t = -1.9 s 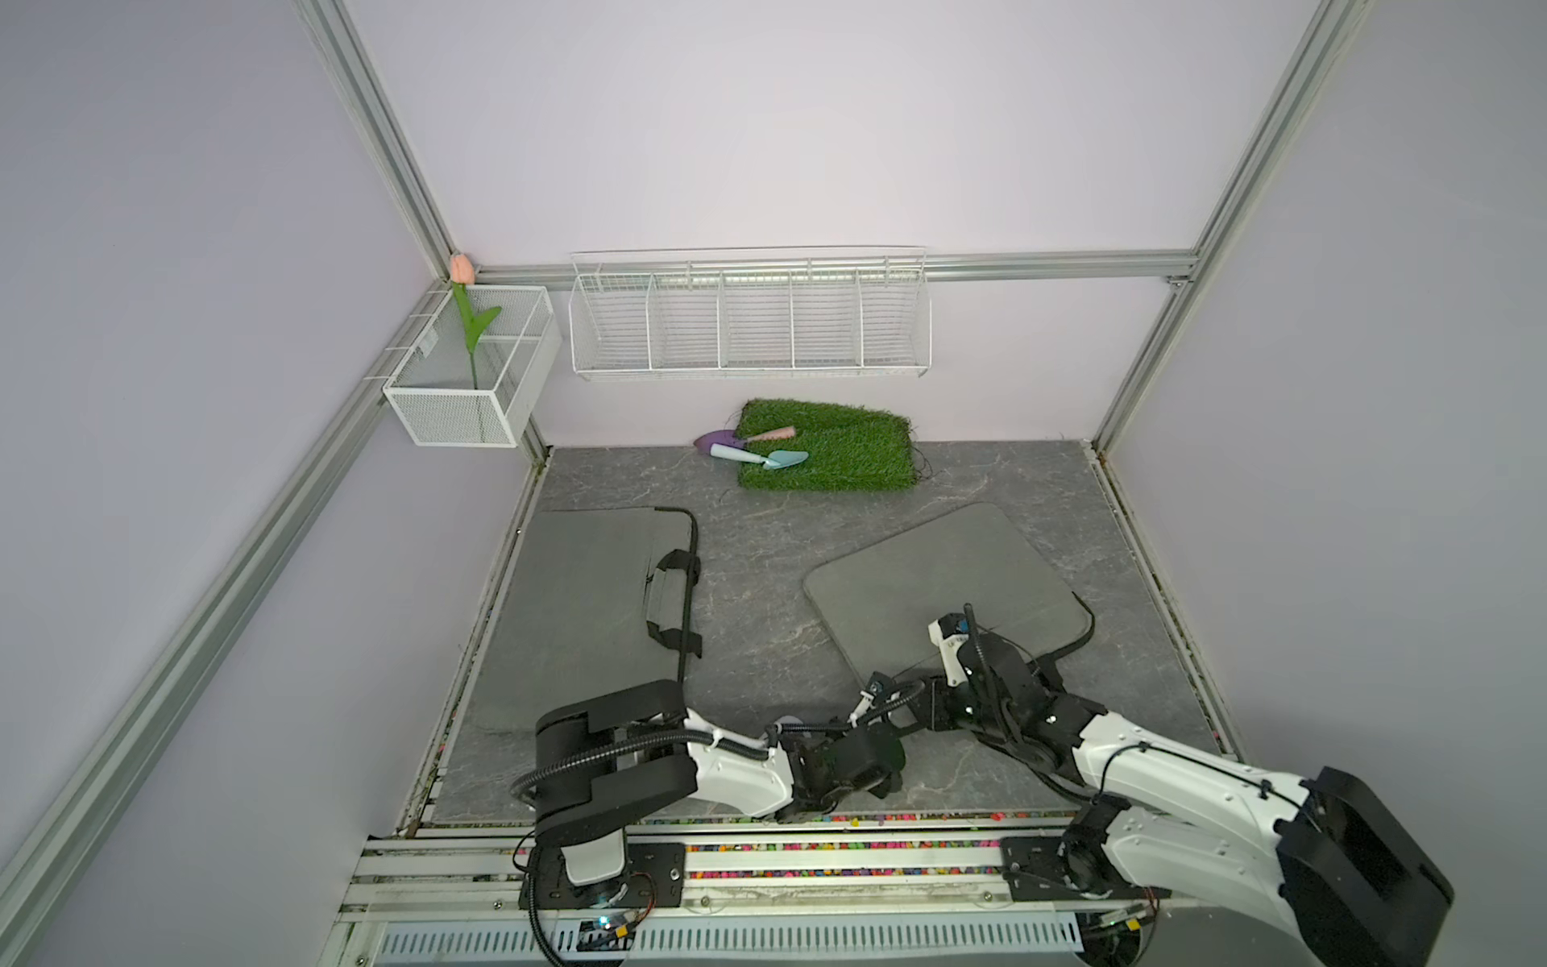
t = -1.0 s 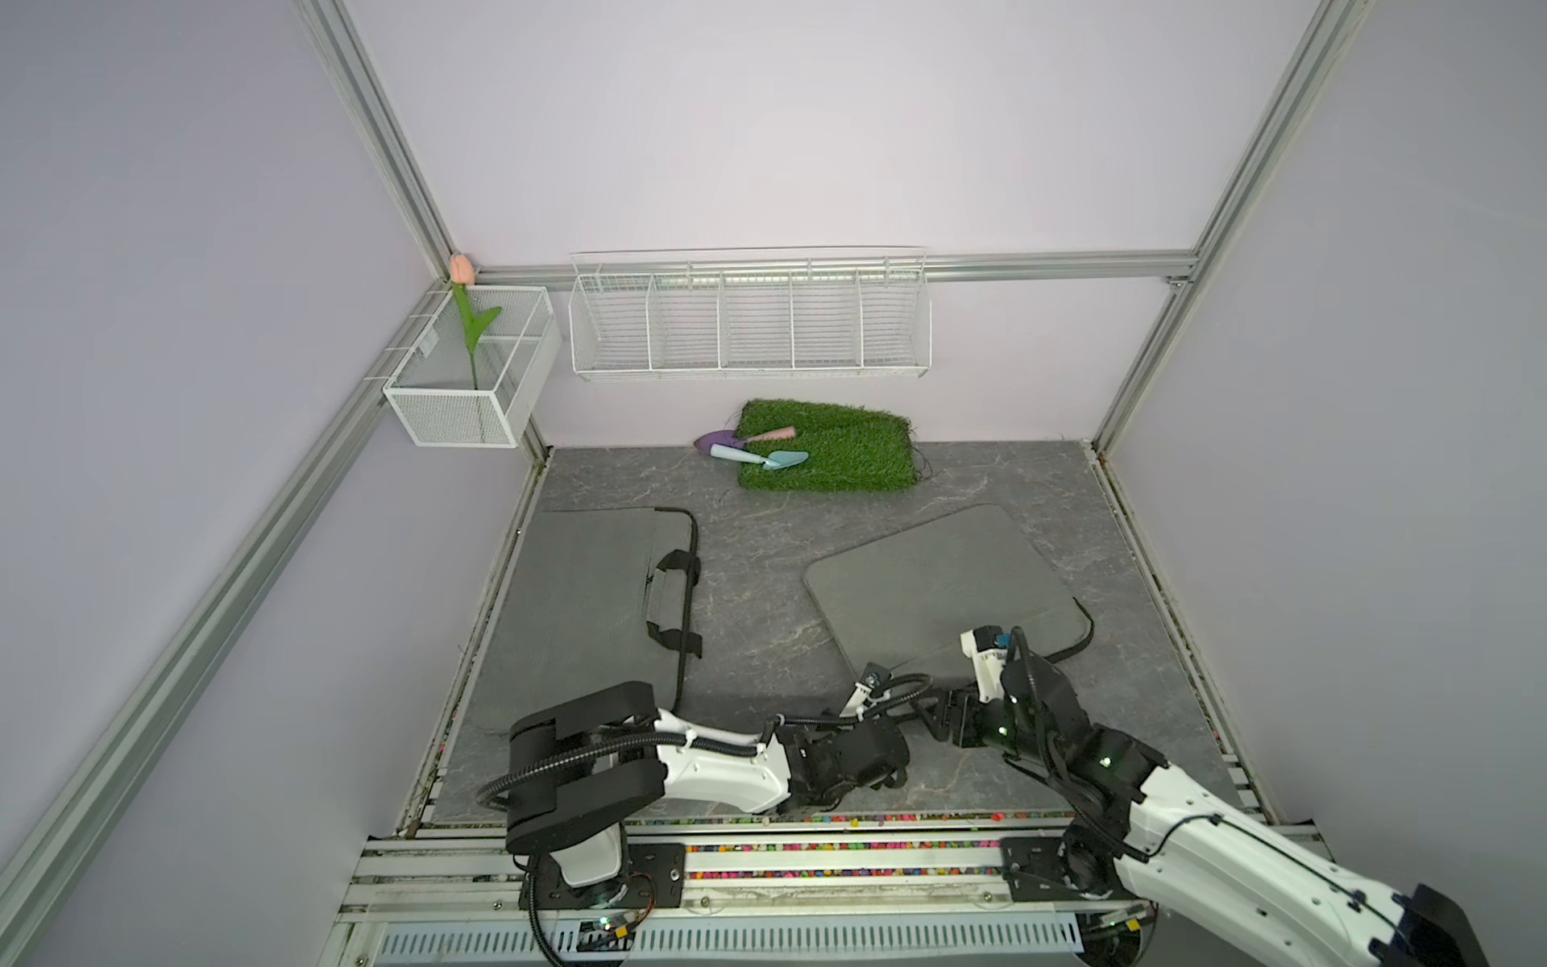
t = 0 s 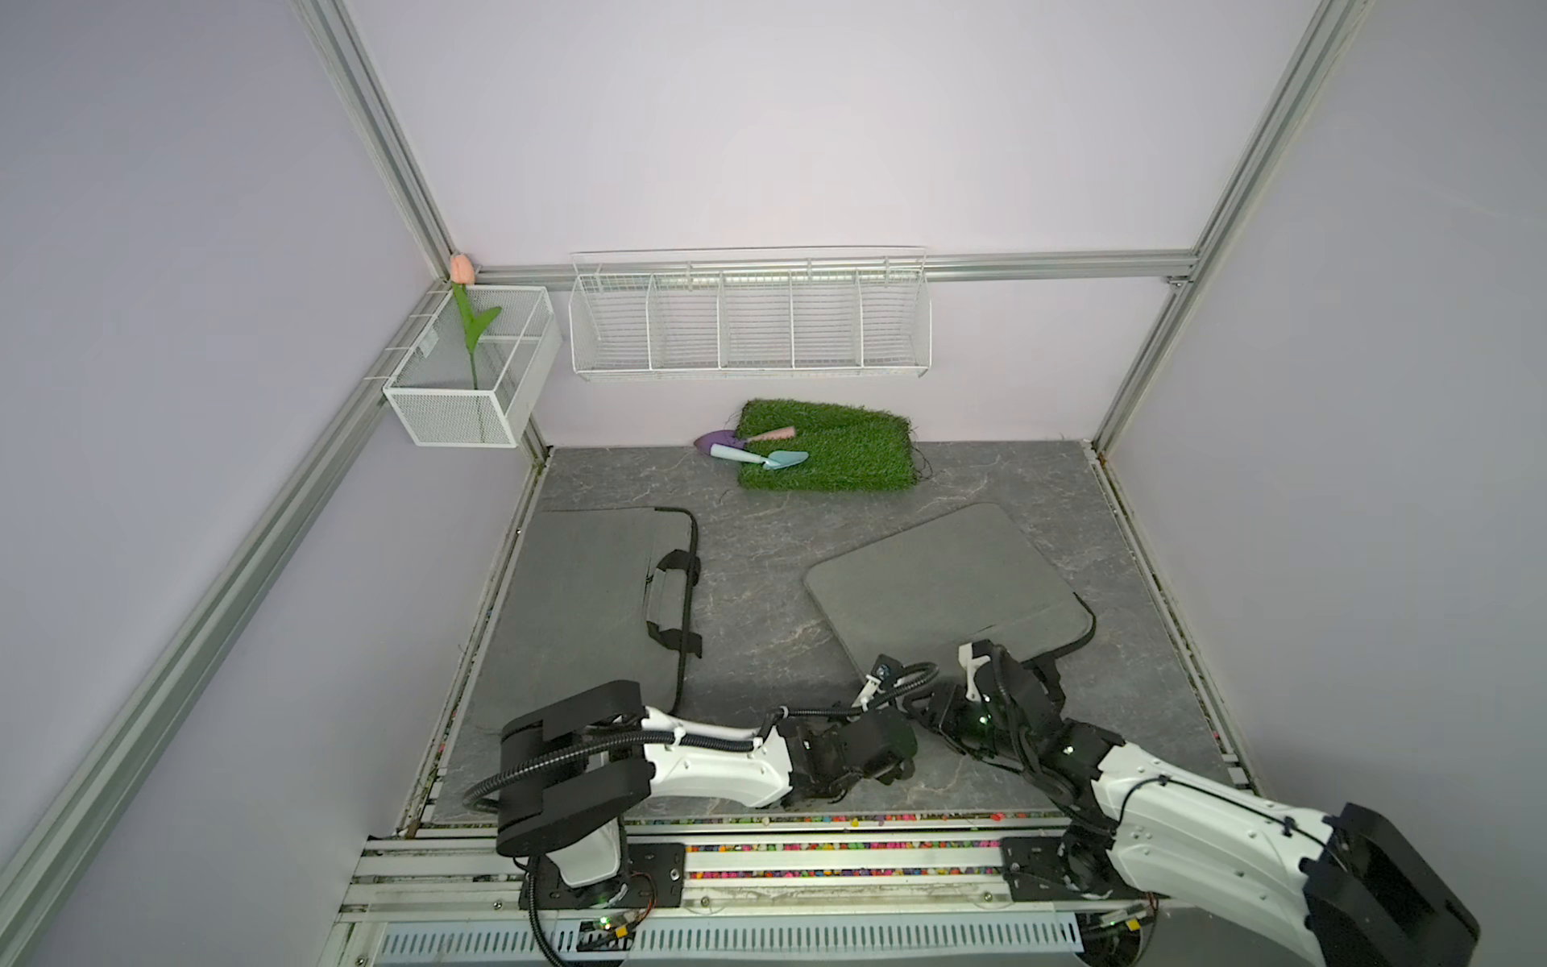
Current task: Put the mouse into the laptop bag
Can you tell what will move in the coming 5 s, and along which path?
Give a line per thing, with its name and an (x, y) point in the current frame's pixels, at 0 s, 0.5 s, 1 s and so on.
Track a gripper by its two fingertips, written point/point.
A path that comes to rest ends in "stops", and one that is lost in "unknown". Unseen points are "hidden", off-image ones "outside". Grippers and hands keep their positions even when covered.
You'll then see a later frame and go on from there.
grey laptop bag with folded handles: (592, 614) (592, 614) (592, 614) (592, 614) (592, 614) (592, 614) (598, 616) (624, 614) (676, 584) (691, 578) (691, 578)
grey laptop bag with extended handles: (948, 602) (953, 600) (967, 586) (983, 567) stops
robot's left gripper: (891, 718)/(891, 718) (888, 711)/(889, 711) (850, 677)/(889, 693) (676, 612)/(741, 593) (557, 698)/(607, 646) (574, 698)/(616, 647) (569, 691)/(612, 641) (591, 678)/(634, 635) (659, 674)/(702, 643) (656, 645)/(699, 612) (654, 634)/(693, 601)
robot's right gripper: (904, 699)/(918, 711) (928, 699)/(929, 700) (951, 698)/(952, 699) (977, 643)/(1001, 666) (895, 641)/(944, 652) (714, 640)/(767, 636) (644, 635)/(686, 631) (704, 641)/(708, 641) (752, 595)/(758, 596) (776, 580)/(815, 579) (749, 676)/(793, 661)

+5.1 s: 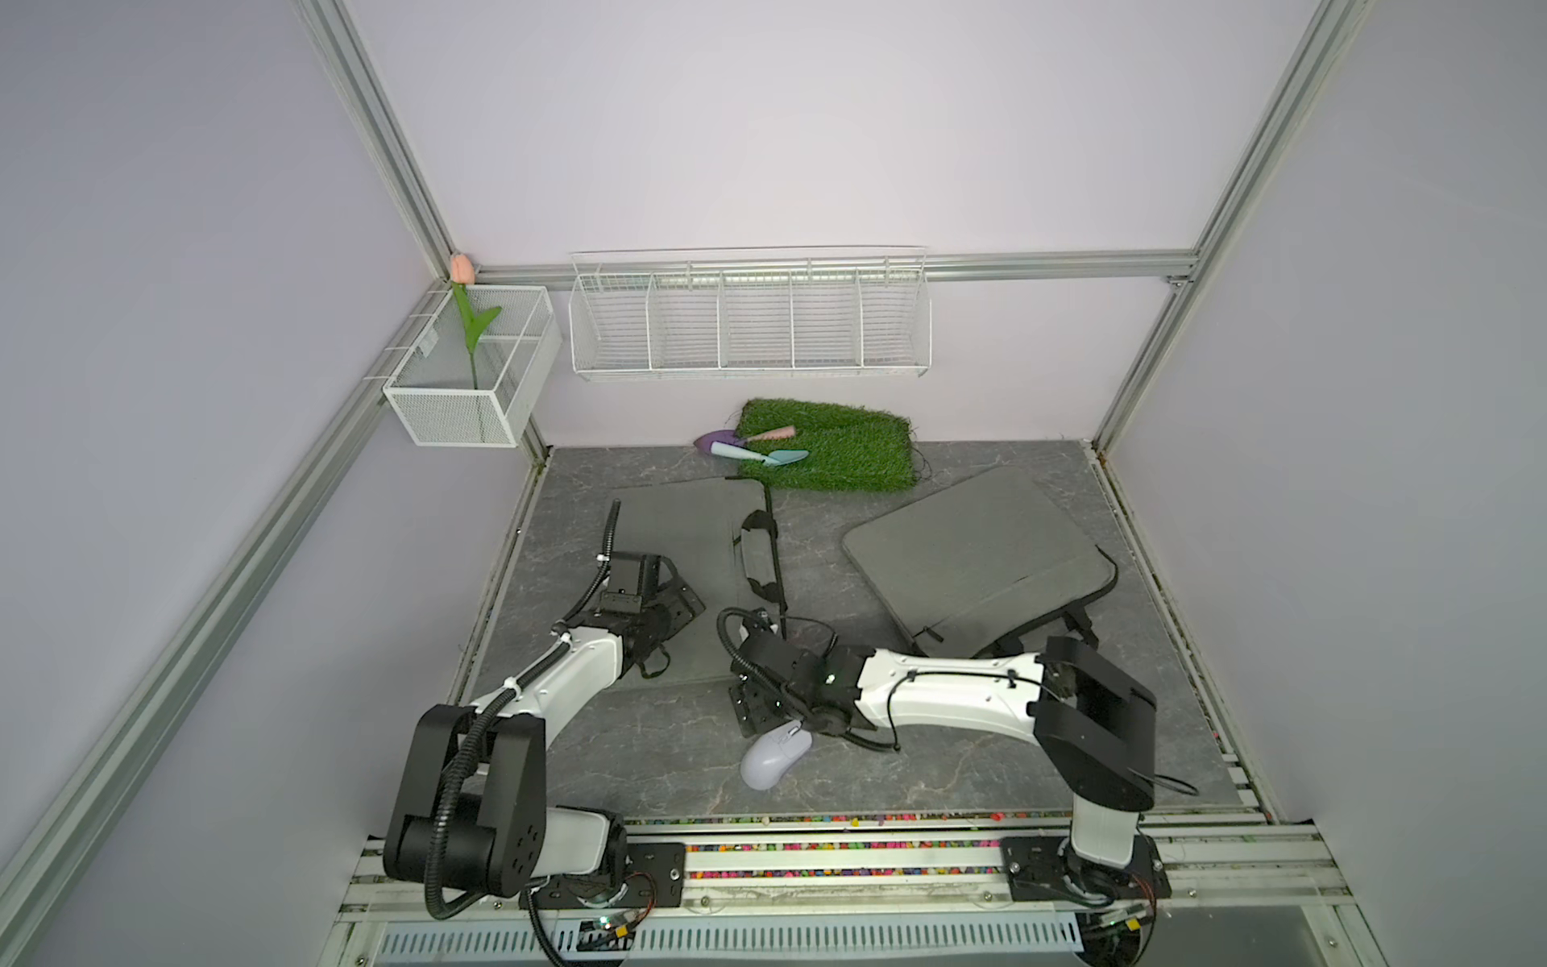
grey laptop bag with folded handles: (691, 578) (691, 578) (691, 578) (691, 578) (694, 578) (690, 581) (679, 585) (669, 586) (665, 587) stops
robot's left gripper: (654, 632)/(693, 599) (649, 627)/(689, 595) (652, 626)/(692, 594) (653, 625)/(692, 594) (654, 624)/(693, 593) (651, 632)/(689, 595) (668, 708)/(684, 659) (680, 707)/(687, 666) (681, 690)/(681, 689) (674, 683)/(674, 682) (666, 687)/(667, 686)
robot's right gripper: (736, 702)/(781, 683) (727, 699)/(765, 684) (739, 687)/(768, 678) (751, 685)/(770, 680) (766, 685)/(767, 684) (774, 688)/(775, 687) (728, 709)/(729, 708) (706, 714)/(707, 714) (705, 717)/(706, 716) (717, 693)/(718, 692) (730, 696)/(731, 695)

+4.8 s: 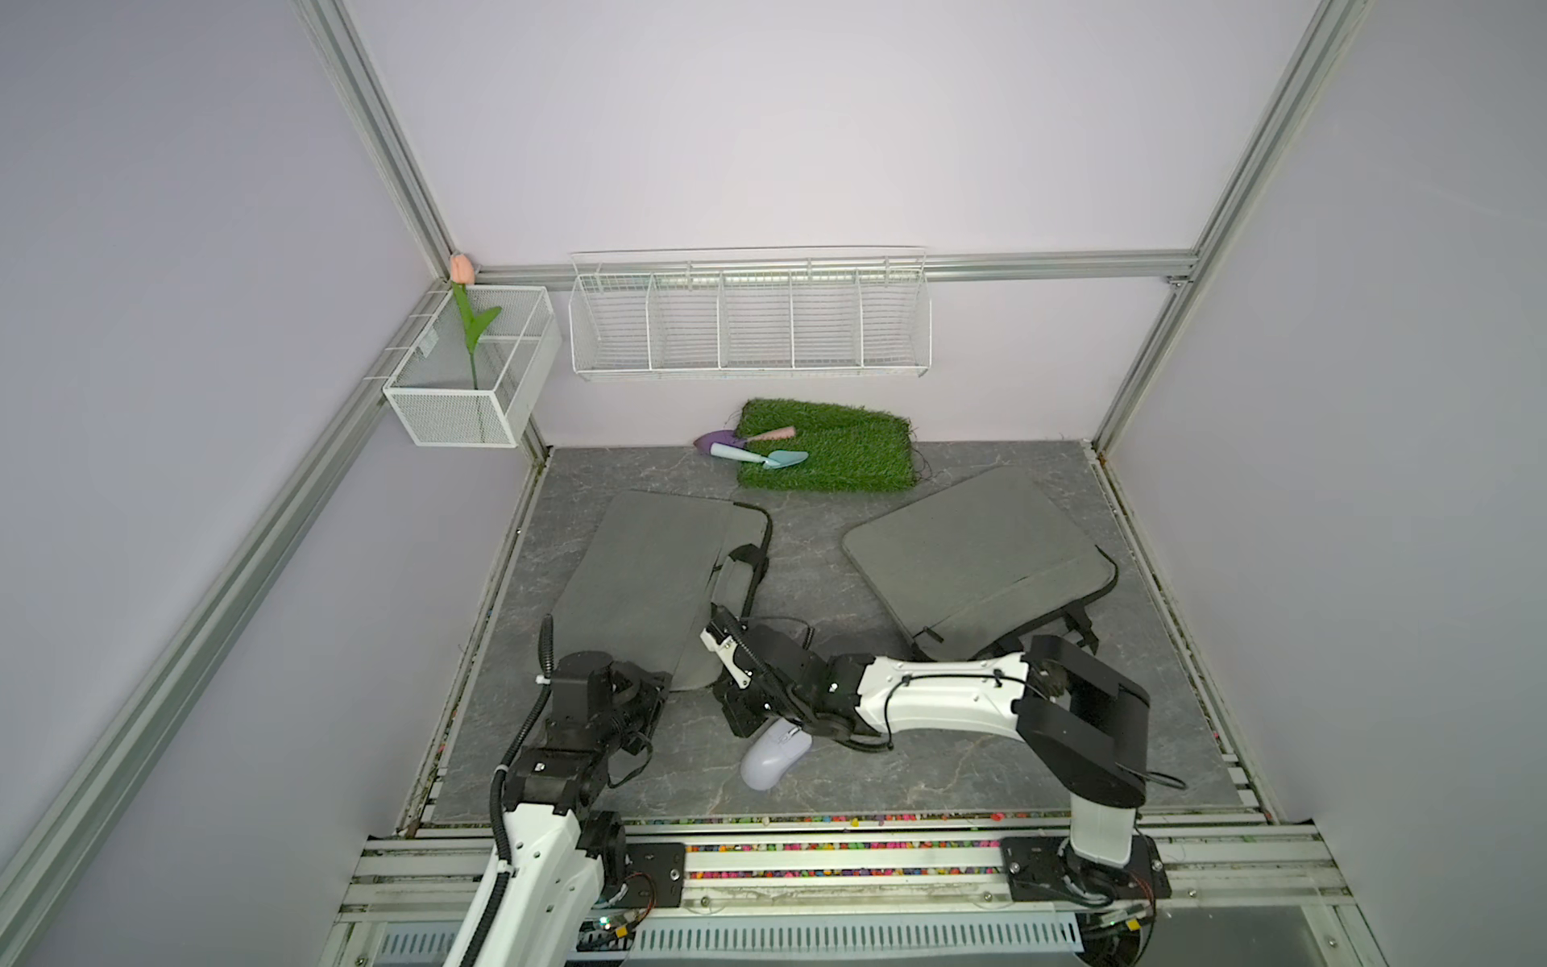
grey laptop bag with folded handles: (655, 590) (651, 590) (652, 594) (681, 604) (695, 607) (681, 604) (666, 603) stops
robot's left gripper: (664, 682)/(665, 681) (652, 681)/(653, 680) (632, 687)/(633, 685) (609, 687)/(609, 686) (572, 687)/(585, 650) (659, 669)/(690, 630) (732, 679)/(761, 639) (731, 674)/(756, 632) (724, 689)/(748, 638) (738, 679)/(749, 657) (736, 660)/(736, 660)
robot's right gripper: (717, 691)/(718, 690) (736, 680)/(737, 679) (756, 615)/(757, 614) (826, 612)/(827, 612) (847, 612)/(848, 612) (823, 640)/(824, 639) (789, 665)/(790, 664) (778, 675)/(779, 674) stops

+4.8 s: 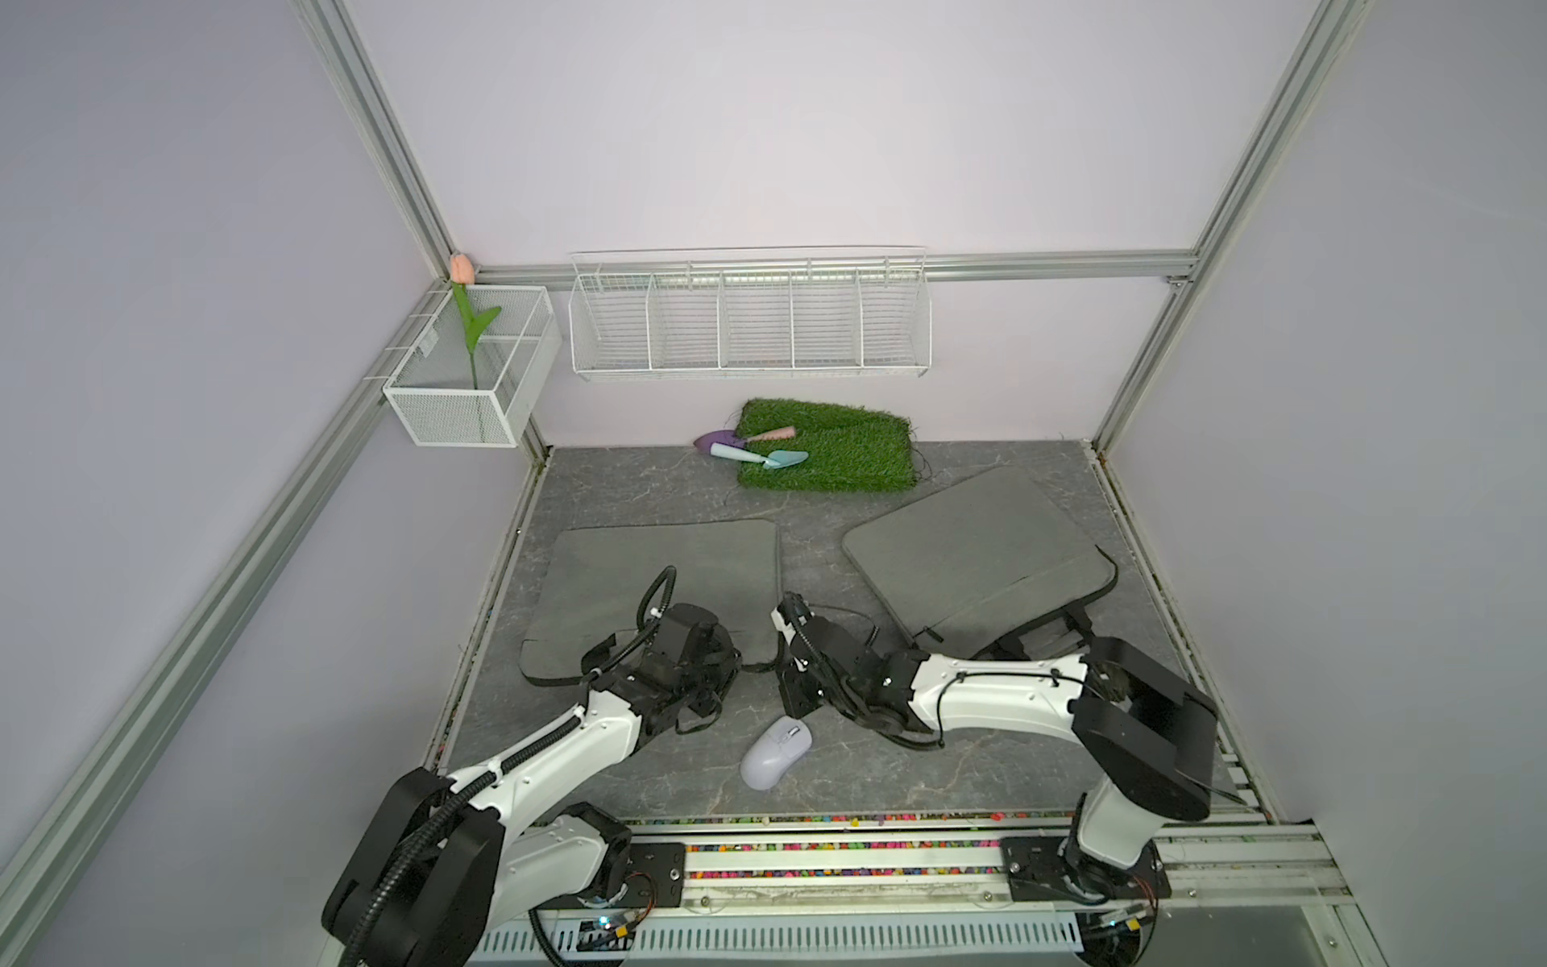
grey laptop bag with folded handles: (655, 600) (663, 604) (671, 609) (679, 614) (679, 614) (677, 614) (674, 614) (674, 612) (686, 604) (708, 587) (708, 587)
robot's left gripper: (737, 661)/(737, 661) (734, 656)/(734, 656) (755, 667)/(780, 638) (654, 637)/(707, 599) (603, 671)/(650, 624) (607, 672)/(653, 626) (610, 671)/(656, 625) (616, 668)/(661, 624) (667, 673)/(719, 651) (686, 680)/(743, 674) (707, 683)/(758, 686)
robot's right gripper: (778, 673)/(779, 672) (793, 653)/(794, 653) (821, 598)/(822, 598) (821, 592)/(855, 588) (785, 666)/(819, 668) (783, 666)/(797, 668) (779, 665)/(793, 667) (794, 658)/(795, 658) (825, 563)/(826, 563) (837, 531)/(844, 532) (853, 547)/(886, 553)

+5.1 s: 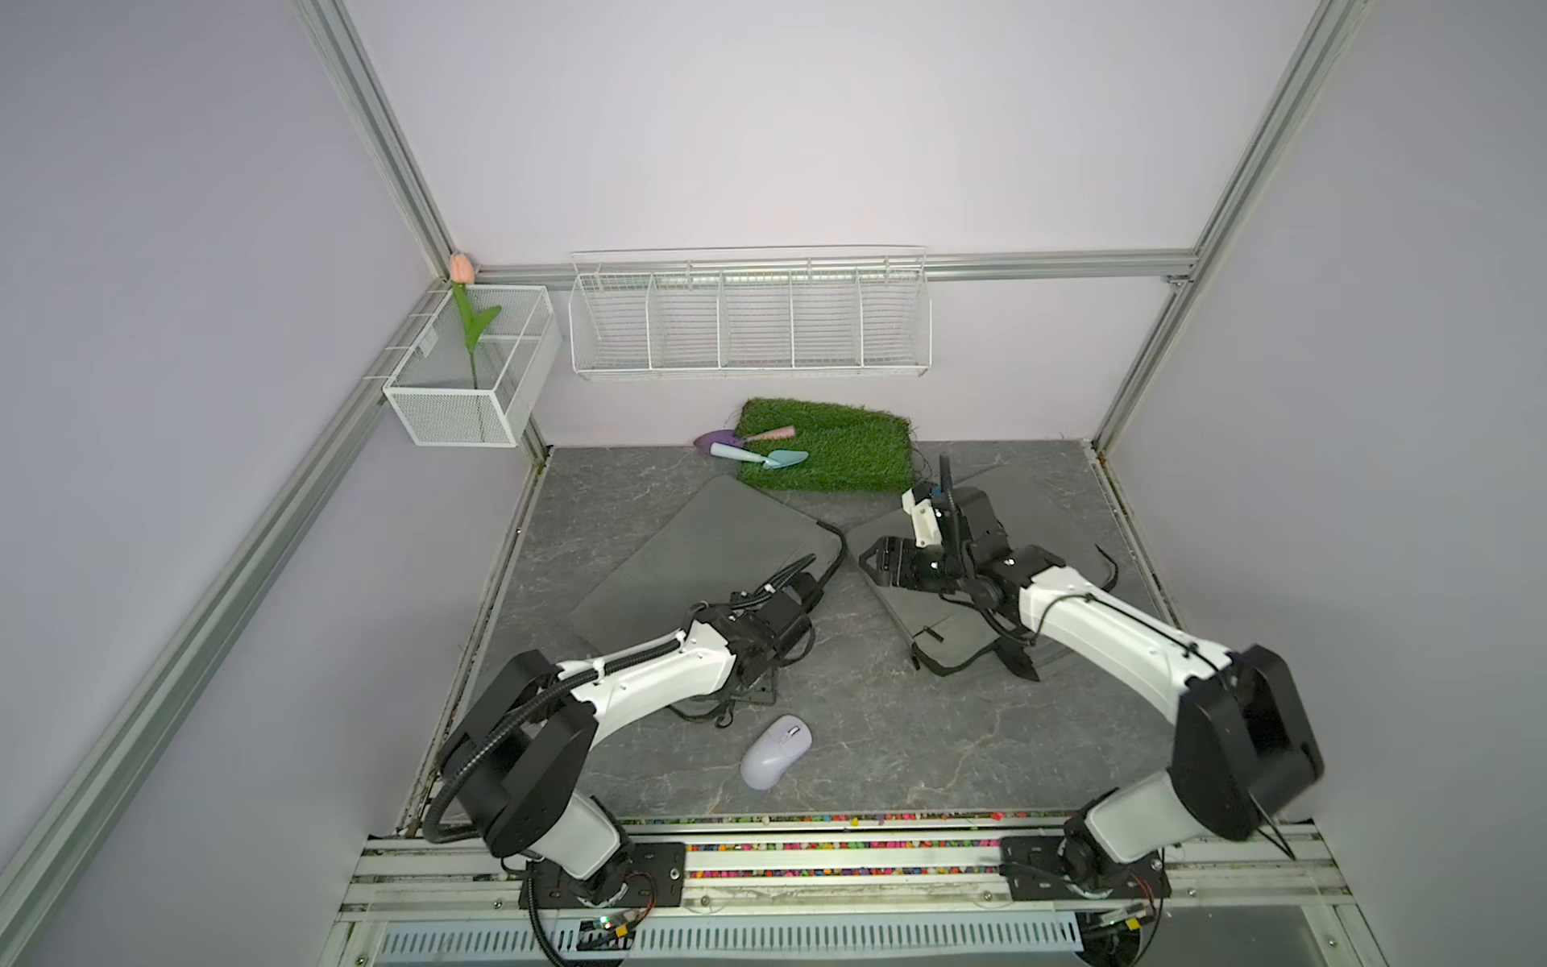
white computer mouse: (776, 752) (776, 752) hidden hidden hidden hidden (807, 742) (821, 700) (819, 677) (807, 667) (798, 670)
grey laptop bag with folded handles: (708, 587) (708, 587) (709, 584) (711, 578) (711, 578) (711, 578) (721, 576) (738, 583) stops
robot's left gripper: (710, 684)/(756, 687) (737, 678)/(738, 678) (748, 652)/(748, 652) (740, 635)/(740, 635) (740, 634)/(741, 634) (741, 632)/(741, 632) (756, 624)/(757, 624) (799, 621)/(799, 621) (808, 621)/(808, 621) (794, 625)/(794, 625) (789, 620)/(789, 620)
robot's right gripper: (861, 559)/(897, 565) (840, 653)/(884, 643) (787, 744)/(837, 722) (738, 739)/(792, 718) (765, 747)/(819, 726) (797, 759)/(851, 741) (806, 754)/(840, 745) (806, 694)/(839, 691) (802, 656)/(833, 659) (783, 645)/(813, 650) (760, 645)/(793, 654)

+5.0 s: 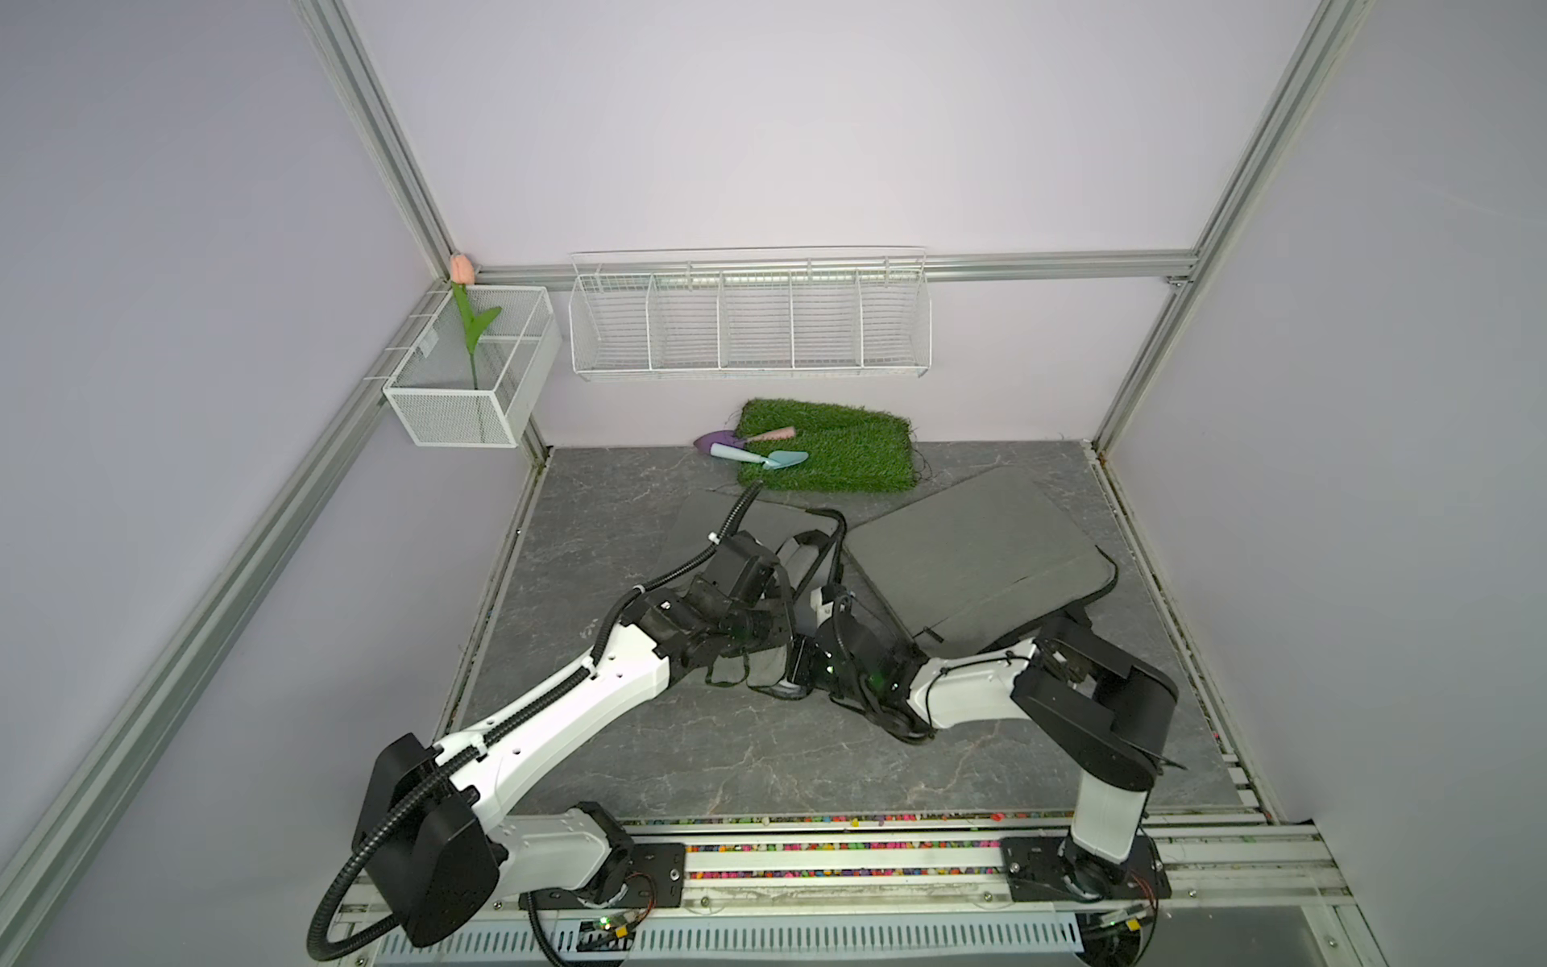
grey laptop bag with folded handles: (735, 590) (709, 599) (689, 607) (688, 607) (683, 611) stops
robot's left gripper: (789, 620)/(789, 620) (741, 630)/(741, 630) (625, 663)/(658, 640) (671, 636)/(706, 612) (696, 627)/(730, 606) (714, 619)/(746, 602) (701, 618)/(734, 608) (697, 625)/(729, 616) (695, 625)/(726, 616) (695, 625)/(727, 616) (695, 631)/(741, 616)
robot's right gripper: (760, 645)/(793, 654) (817, 636)/(858, 647) (841, 588)/(884, 597) (795, 561)/(833, 566) (819, 588)/(821, 588) (793, 657)/(818, 655) (810, 653)/(827, 638) (811, 650)/(821, 633) (808, 653)/(815, 635) (807, 643)/(811, 633) (814, 651)/(815, 649)

